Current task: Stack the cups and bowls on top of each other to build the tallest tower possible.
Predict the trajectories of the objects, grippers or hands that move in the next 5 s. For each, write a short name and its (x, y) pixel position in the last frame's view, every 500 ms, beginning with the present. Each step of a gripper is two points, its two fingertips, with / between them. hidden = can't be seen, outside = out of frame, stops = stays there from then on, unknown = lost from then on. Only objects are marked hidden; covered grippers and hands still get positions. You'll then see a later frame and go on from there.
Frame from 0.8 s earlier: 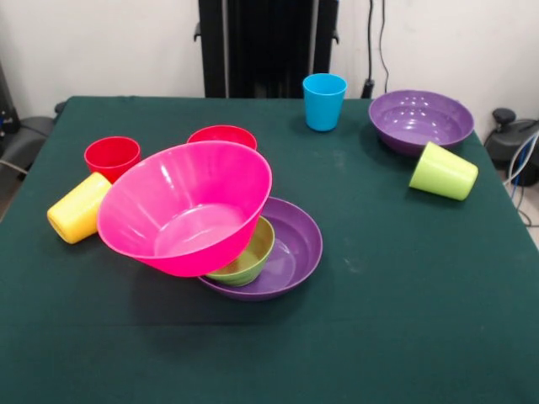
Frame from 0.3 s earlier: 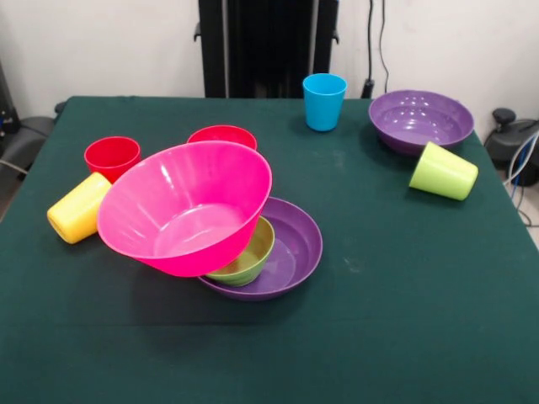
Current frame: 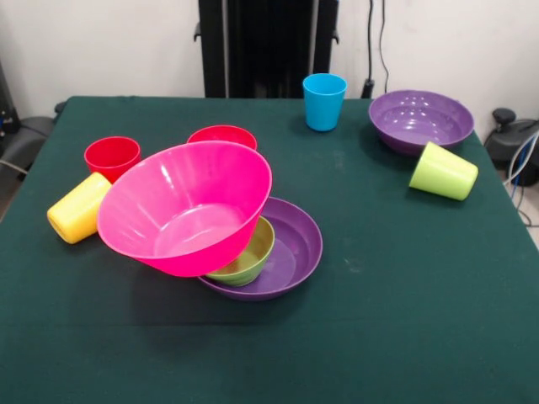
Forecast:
blue bowl: hidden (91, 0) (109, 30) (114, 57) (111, 101) (125, 141) (157, 160) (192, 213) (245, 333) (285, 364) (276, 359)
large pink bowl: (186, 208) (186, 208) (186, 208) (186, 208) (186, 208) (186, 208) (186, 208) (181, 209) (168, 212) (133, 226) (125, 230)
yellow cup: (83, 208) (83, 208) (83, 208) (83, 208) (83, 208) (83, 208) (83, 208) (83, 208) (83, 208) (75, 202) (71, 198)
gripper: outside outside (169, 42)/(169, 42) (170, 80)/(170, 80) (167, 119)/(167, 119) (175, 163)/(175, 163) (208, 181)/(208, 181) (230, 188)/(230, 188) (267, 198)/(228, 187) (272, 198)/(232, 187) (272, 197)/(232, 186)

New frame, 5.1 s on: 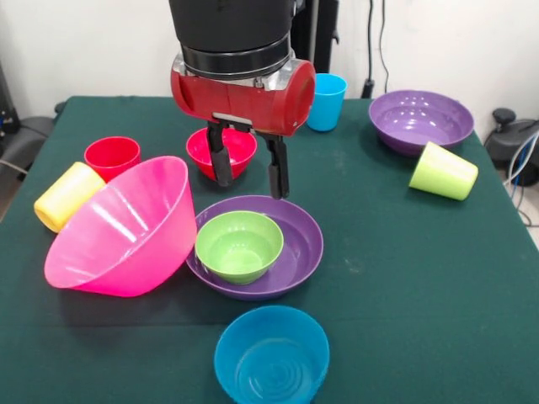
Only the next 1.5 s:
yellow cup: (70, 198) (75, 201) (79, 205) (79, 205)

